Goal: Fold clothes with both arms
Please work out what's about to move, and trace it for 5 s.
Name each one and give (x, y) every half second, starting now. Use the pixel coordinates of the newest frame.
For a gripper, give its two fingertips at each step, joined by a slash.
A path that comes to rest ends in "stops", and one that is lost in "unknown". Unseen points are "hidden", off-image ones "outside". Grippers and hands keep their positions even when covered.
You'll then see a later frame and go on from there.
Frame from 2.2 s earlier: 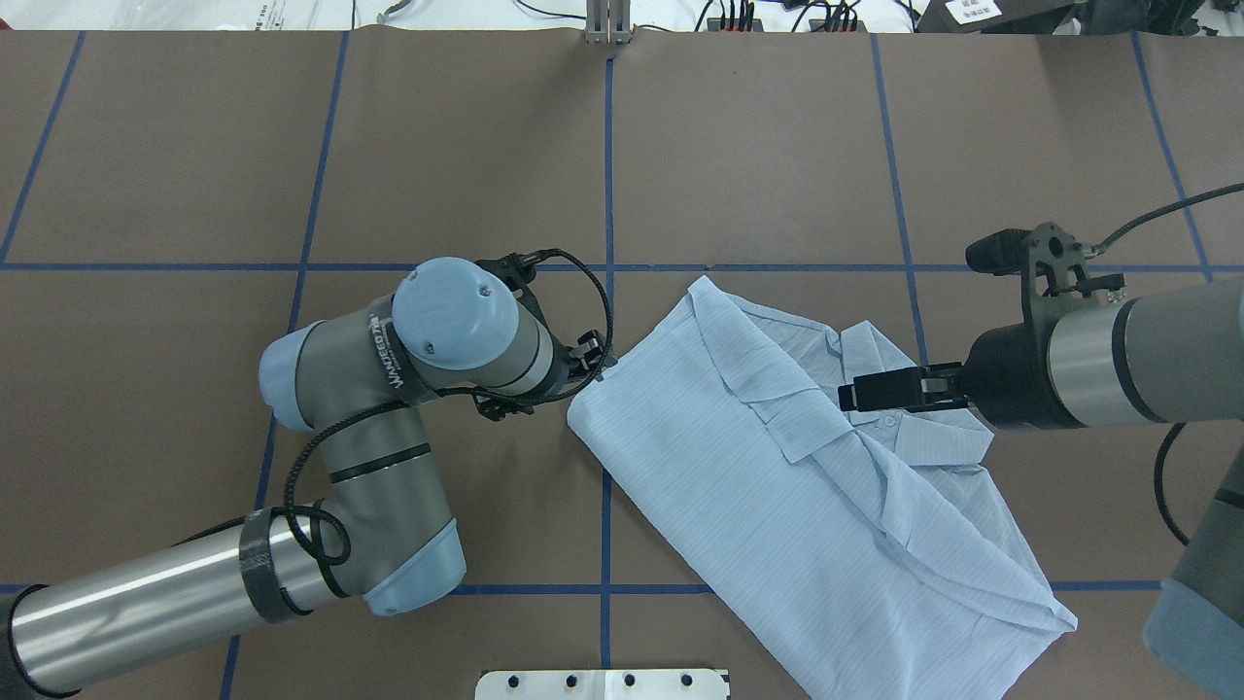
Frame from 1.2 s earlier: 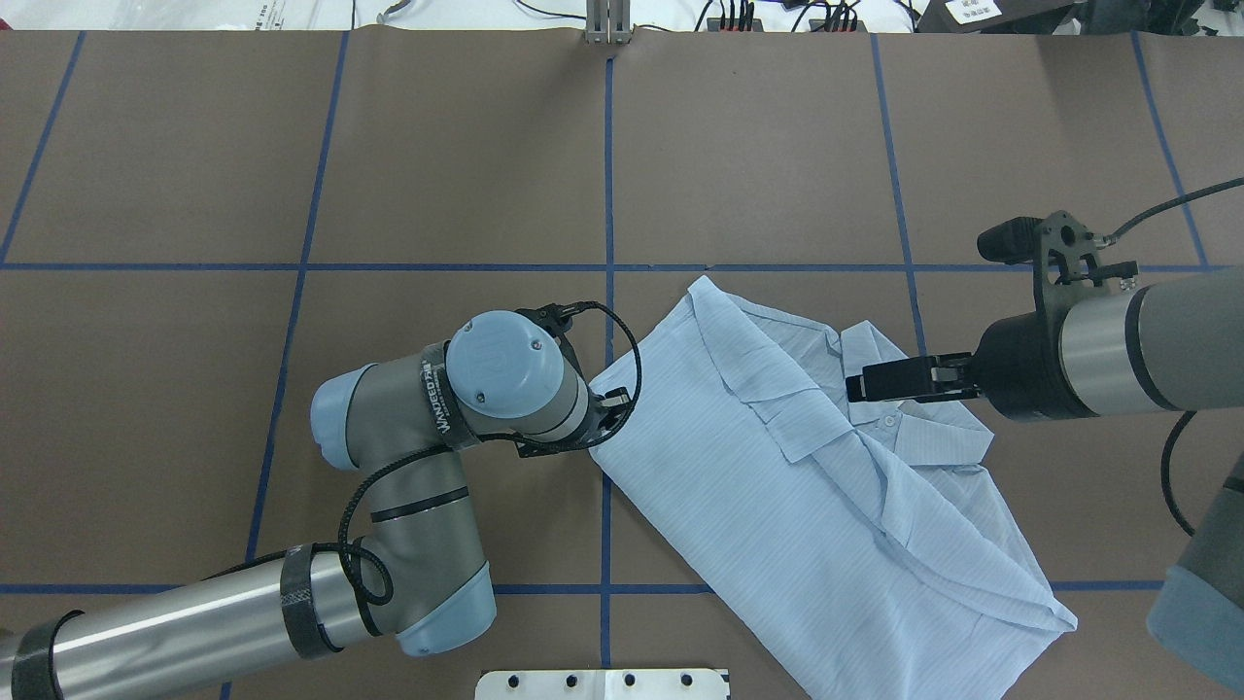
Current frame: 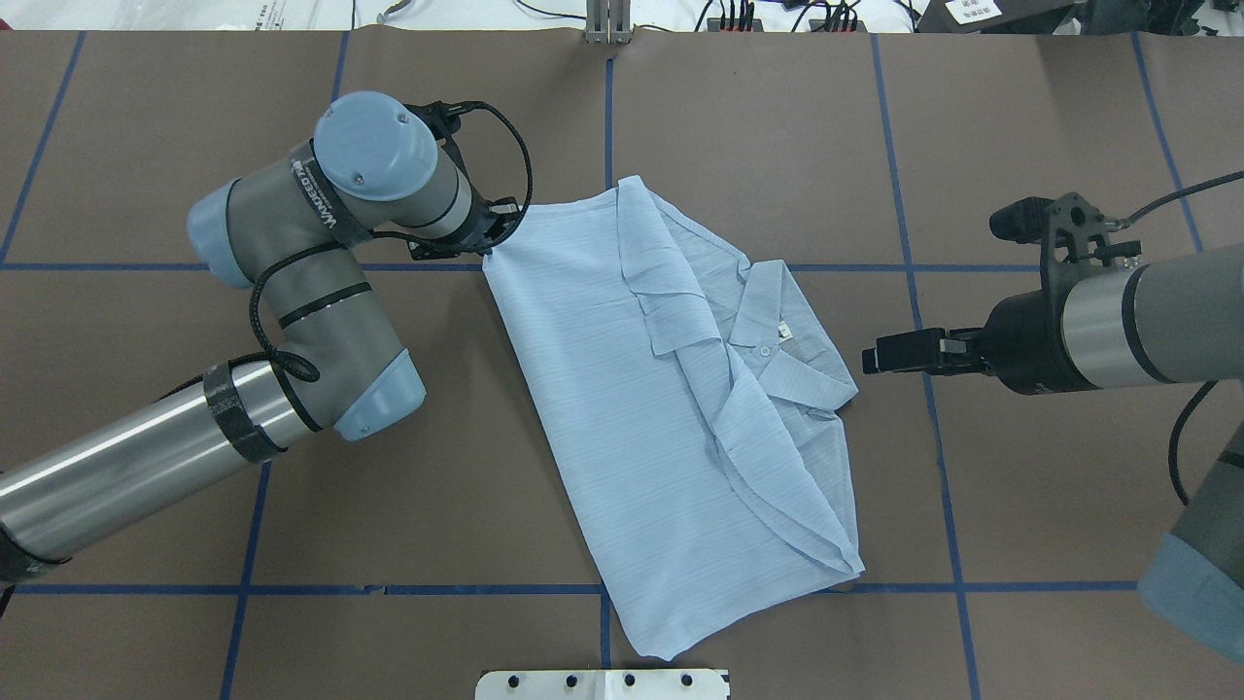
light blue shirt: (674, 408) (644, 378) (634, 350) stops
robot's left gripper: (486, 248)/(487, 248) (496, 187)/(496, 187) (504, 156)/(504, 156) (478, 131)/(515, 119) (412, 141)/(474, 122) (361, 168)/(433, 147) (345, 190)/(421, 169) (346, 193)/(421, 173) (356, 200)/(430, 179) (371, 212)/(445, 190) (401, 233)/(474, 209)
robot's right gripper: (865, 363)/(938, 364) (866, 359)/(939, 361) (868, 361)/(941, 363) (854, 364)/(926, 365) (794, 381)/(866, 377) (686, 428)/(762, 413) (665, 479)/(734, 454) (662, 494)/(731, 466) (673, 498)/(740, 470) (701, 480)/(768, 450) (802, 472)/(870, 442)

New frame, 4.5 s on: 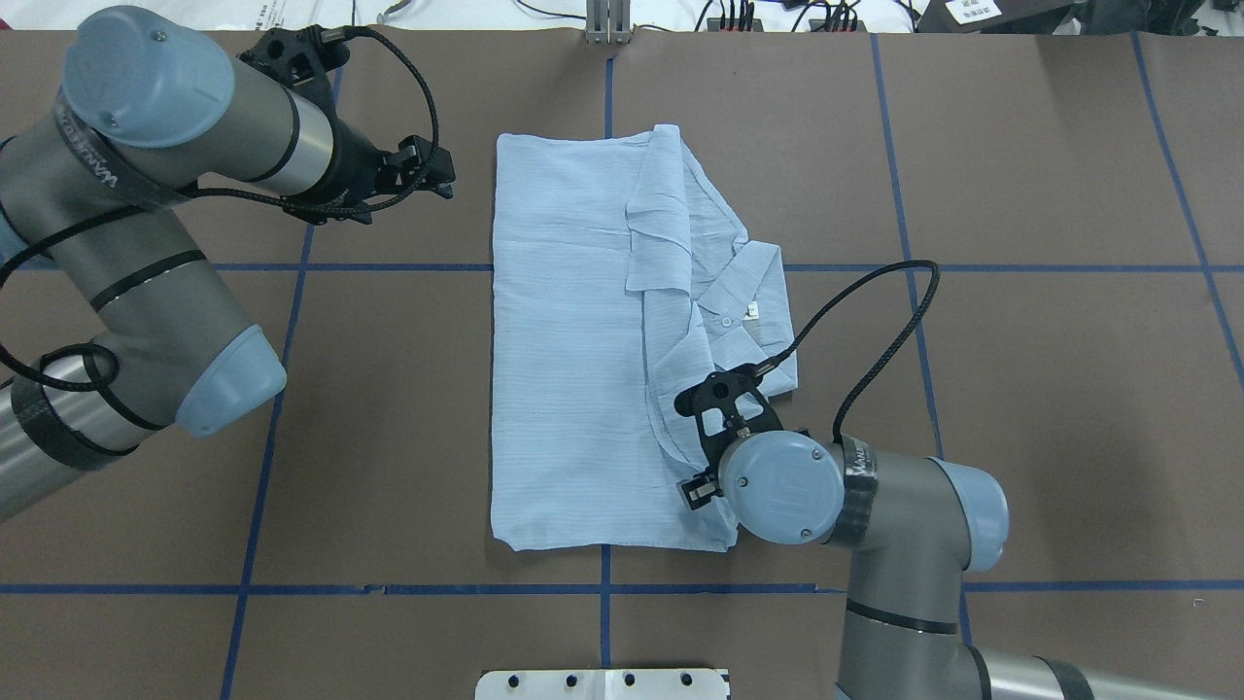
robot's left gripper: (372, 213)/(446, 191) (402, 234)/(475, 209) (408, 237)/(481, 213) (406, 240)/(479, 216) (408, 241)/(479, 218) (411, 240)/(481, 216) (414, 239)/(485, 215) (422, 243)/(493, 219) (443, 277)/(514, 255) (485, 400)/(554, 373) (485, 503)/(556, 474)
robot's right gripper: (704, 479)/(771, 449) (809, 472)/(878, 442) (829, 426)/(901, 395) (718, 369)/(787, 339) (684, 355)/(748, 324) (705, 364)/(767, 332) (732, 353)/(793, 320) (829, 280)/(892, 247) (839, 269)/(904, 241) (853, 299)/(923, 279) (852, 327)/(924, 310)

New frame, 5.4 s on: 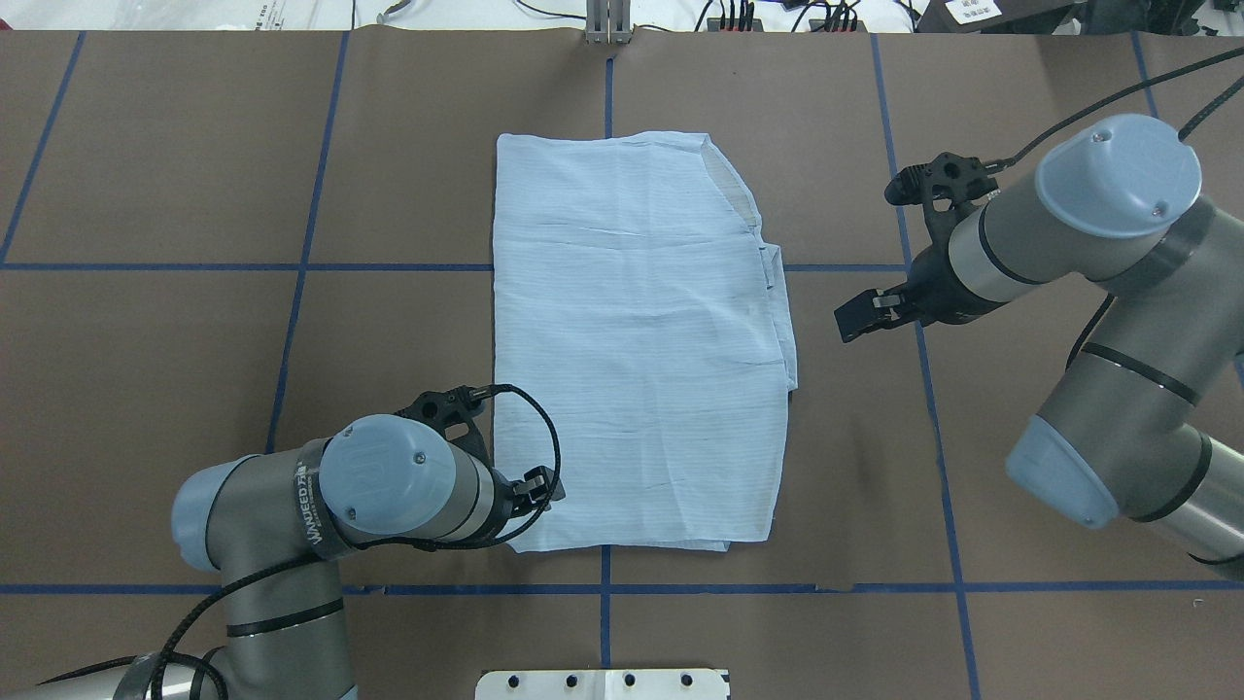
robot's left gripper: (475, 528)/(544, 501) (485, 544)/(545, 522) (496, 543)/(539, 527) (493, 539)/(535, 524) (495, 539)/(535, 525) (515, 529)/(523, 526) (522, 506)/(522, 506) stops
robot's right gripper: (844, 333)/(916, 318) (835, 335)/(907, 321) (834, 334)/(906, 320) (833, 334)/(905, 320) (833, 335)/(905, 320) (834, 334)/(906, 320) (821, 341)/(895, 332) (733, 403)/(810, 422) (698, 484)/(768, 519) (700, 505)/(770, 542) (693, 504)/(762, 540)

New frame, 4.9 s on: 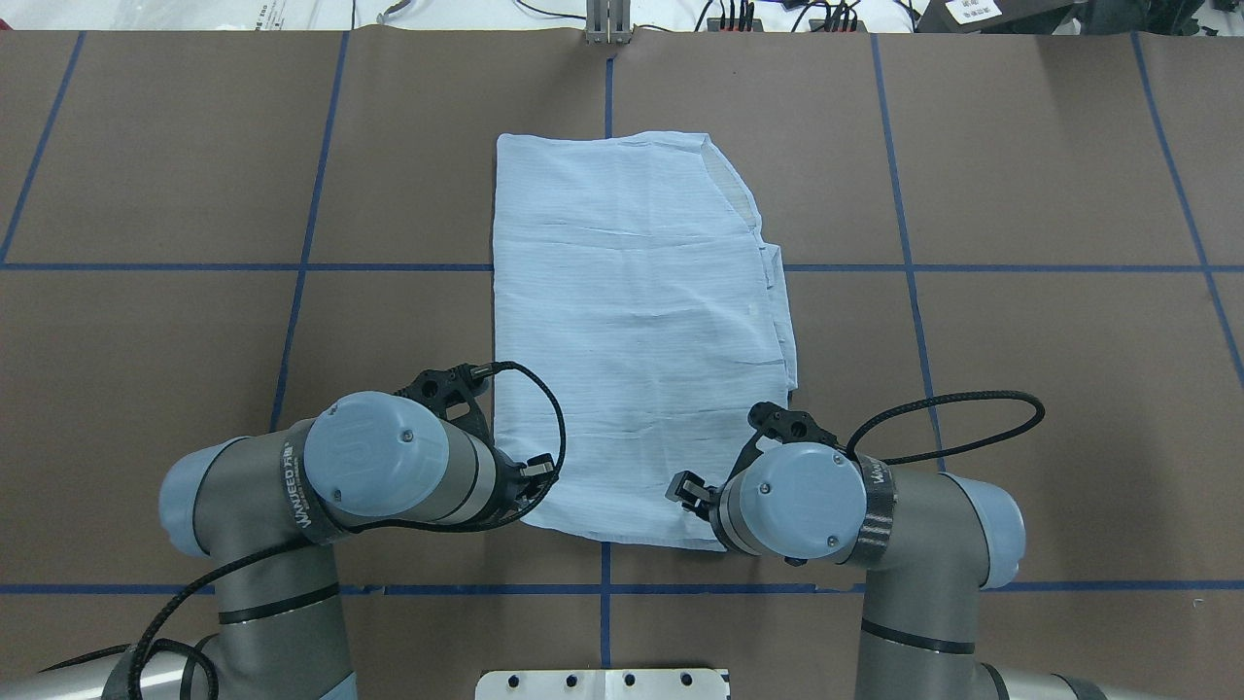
light blue shirt: (638, 342) (638, 342) (638, 342) (638, 342) (638, 342) (637, 342) (636, 342) (632, 359) (623, 421) (621, 430) (623, 394)
robot's left gripper: (522, 498)/(522, 498) (522, 498)/(522, 498) (520, 498)/(521, 498) (520, 498)/(521, 497) (519, 498)/(520, 497) (518, 498)/(518, 498) (523, 499)/(523, 499) (513, 530)/(513, 530) (484, 603)/(485, 602) (481, 541)/(481, 541) (491, 377)/(491, 376)
robot's right gripper: (693, 504)/(761, 540) (696, 503)/(764, 539) (694, 501)/(762, 536) (699, 506)/(746, 531) (703, 510)/(735, 527) (710, 514)/(712, 515) (701, 503)/(703, 504) (701, 522)/(703, 523) (696, 614)/(698, 615) (691, 527)/(693, 529) (681, 400)/(684, 401)

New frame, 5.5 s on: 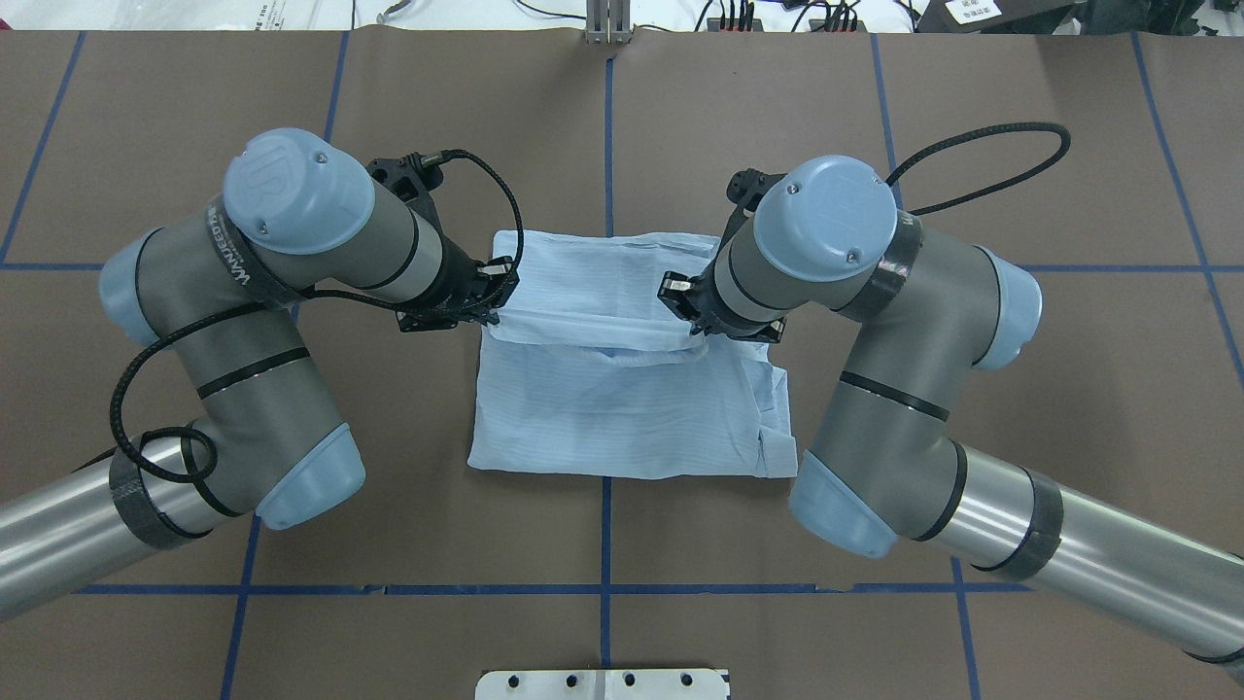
robot's left gripper: (491, 315)/(491, 315) (486, 293)/(486, 293) (490, 287)/(490, 287) (479, 272)/(479, 272) (469, 272)/(496, 260) (422, 243)/(486, 213) (291, 164)/(362, 150) (34, 88)/(117, 105) outside outside outside
robot's right gripper: (698, 324)/(700, 325) (682, 274)/(684, 275) (671, 264)/(673, 265) (665, 260)/(667, 260) (657, 252)/(676, 260) (642, 230)/(708, 256) (767, 192)/(839, 199) (996, 170)/(1071, 153) (1215, 200)/outside outside outside

